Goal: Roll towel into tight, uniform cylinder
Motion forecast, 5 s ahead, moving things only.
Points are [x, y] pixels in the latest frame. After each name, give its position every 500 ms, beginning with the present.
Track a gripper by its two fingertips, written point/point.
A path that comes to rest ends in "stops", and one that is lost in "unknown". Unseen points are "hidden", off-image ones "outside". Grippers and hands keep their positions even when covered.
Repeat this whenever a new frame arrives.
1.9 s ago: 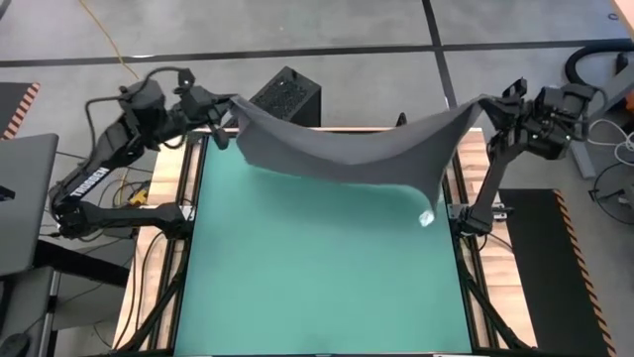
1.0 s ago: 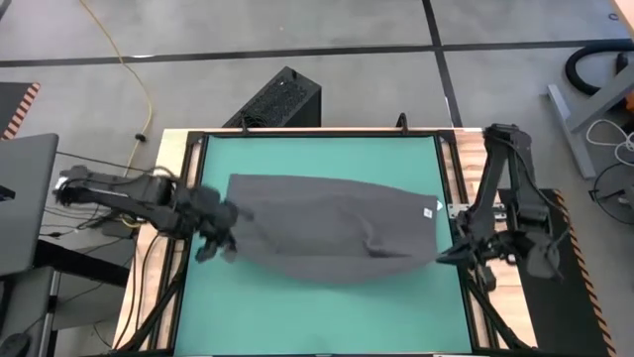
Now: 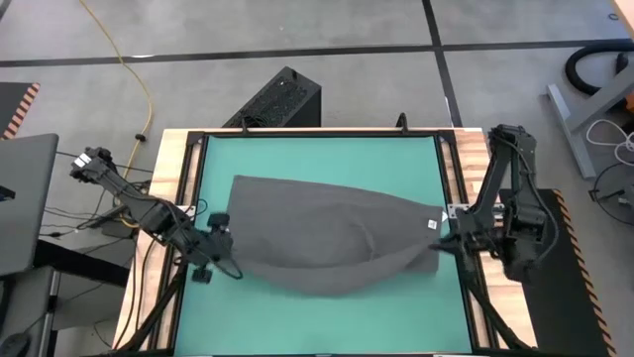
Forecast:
gray towel: [330, 235] [334, 226] [331, 223] [331, 220] [331, 220] [330, 221] [330, 219] [329, 222] [340, 231] [338, 238] [337, 245]
robot's left gripper: [234, 256]/[234, 256] [237, 211]/[237, 211] [235, 184]/[235, 184] [239, 173]/[239, 173] [239, 166]/[238, 169] [241, 170]/[241, 178] [247, 209]/[246, 216] [248, 189]/[248, 190] [267, 166]/[267, 166] [244, 183]/[244, 183] [238, 197]/[238, 197]
robot's right gripper: [428, 245]/[428, 244] [433, 222]/[434, 221] [435, 210]/[435, 210] [436, 199]/[436, 198] [433, 200]/[436, 196] [420, 205]/[428, 196] [400, 231]/[405, 222] [388, 264]/[390, 258] [363, 259]/[363, 250] [339, 222]/[340, 214] [354, 242]/[354, 235]

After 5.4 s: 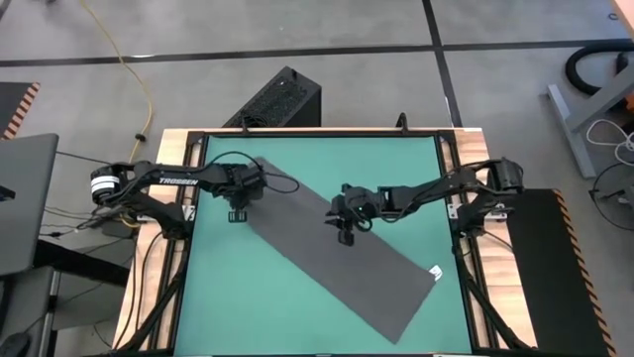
robot's left gripper: [245, 195]/[245, 198] [254, 170]/[255, 180] [257, 154]/[259, 163] [255, 152]/[256, 161] [255, 156]/[255, 157] [261, 155]/[261, 155] [264, 150]/[264, 150] [274, 148]/[274, 148] [268, 145]/[268, 145] [259, 146]/[259, 146] [260, 146]/[260, 146]
robot's right gripper: [324, 223]/[325, 215] [319, 226]/[320, 219] [320, 239]/[321, 231] [321, 238]/[321, 231] [321, 238]/[321, 231] [322, 237]/[323, 229] [325, 239]/[325, 231] [332, 236]/[333, 229] [334, 237]/[335, 230] [347, 224]/[350, 217] [348, 219]/[349, 217]

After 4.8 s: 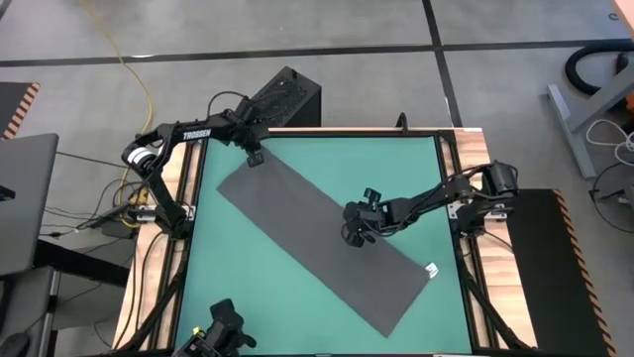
gray towel: [326, 242] [326, 242] [327, 242] [328, 242] [329, 242] [332, 240] [336, 236] [341, 233] stops
robot's left gripper: [260, 145]/[260, 145] [260, 146]/[260, 146] [262, 147]/[262, 147] [264, 148]/[264, 148] [264, 148]/[264, 148] [265, 148]/[265, 148] [266, 148]/[266, 148] [266, 145]/[266, 145] [261, 135]/[263, 138] [298, 179]/[298, 181] [299, 212]/[299, 215]
robot's right gripper: [348, 219]/[351, 213] [351, 216]/[352, 215] [351, 217]/[354, 211] [338, 214]/[342, 203] [335, 209]/[337, 204] [338, 202]/[339, 201] [343, 201]/[344, 200] [348, 198]/[351, 194] [349, 200]/[355, 189] [346, 228]/[350, 216] [343, 248]/[346, 234]

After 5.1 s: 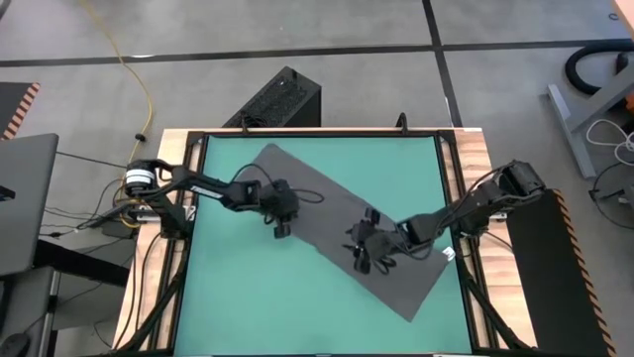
gray towel: [341, 232] [335, 227] [318, 223] [315, 224] [320, 223] [320, 226] [315, 232] [310, 236] [305, 241] [296, 241] [287, 241]
robot's left gripper: [296, 211]/[296, 214] [285, 207]/[286, 210] [272, 203]/[273, 207] [271, 196]/[272, 199] [270, 186]/[271, 188] [292, 175]/[293, 178] [305, 230]/[304, 233] [300, 252]/[300, 255] [280, 261]/[281, 264] [278, 250]/[280, 253] [288, 298]/[288, 302]
robot's right gripper: [342, 247]/[346, 233] [341, 246]/[346, 234] [351, 278]/[355, 266] [362, 290]/[362, 278] [374, 272]/[373, 262] [361, 287]/[359, 279] [367, 281]/[365, 273] [394, 291]/[390, 283] [376, 328]/[372, 320] [380, 334]/[375, 325] [366, 338]/[360, 330]

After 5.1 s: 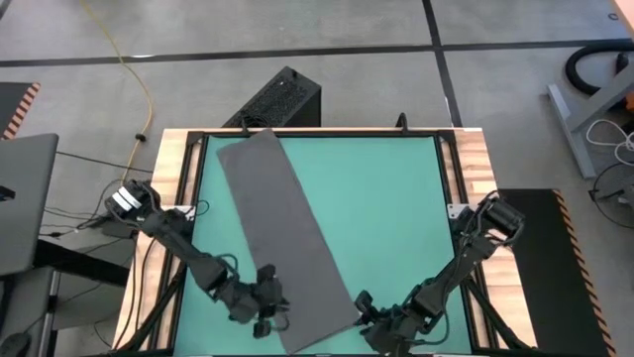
robot's left gripper: [290, 306]/[289, 310] [298, 338]/[296, 349] [294, 340]/[291, 355] [293, 343]/[291, 352] [286, 327]/[286, 327] [288, 340]/[288, 341] [293, 341]/[290, 354] [299, 345]/[294, 355] [295, 339]/[295, 339] [291, 351]/[291, 351] [285, 344]/[285, 344]
robot's right gripper: [361, 335]/[355, 327] [355, 327]/[346, 315] [359, 327]/[350, 315] [357, 323]/[354, 318] [352, 314]/[352, 313] [355, 320]/[355, 319] [353, 318]/[352, 317] [352, 318]/[351, 316] [347, 314]/[347, 312] [345, 311]/[344, 309] [340, 304]/[340, 303]

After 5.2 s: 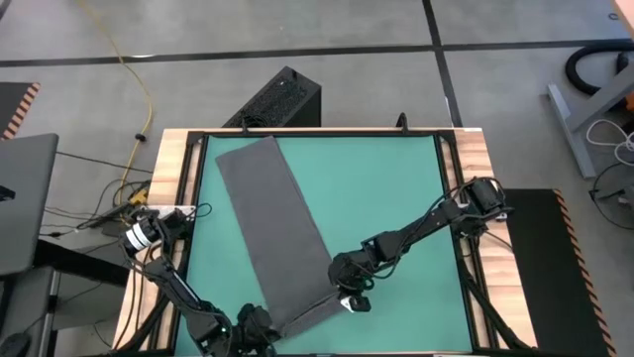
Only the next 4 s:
robot's left gripper: [281, 339]/[281, 339] [283, 325]/[285, 333] [312, 310]/[314, 317] [308, 312]/[311, 318] [307, 313]/[309, 319] [306, 315]/[309, 321] [304, 321]/[304, 329] [285, 341]/[284, 348] [283, 320]/[283, 329]
robot's right gripper: [340, 299]/[340, 298] [337, 293]/[337, 292] [341, 296]/[341, 291] [347, 295]/[344, 282] [351, 314]/[345, 300] [351, 318]/[345, 305] [346, 312]/[342, 302] [343, 309]/[340, 302] [341, 306]/[339, 299]

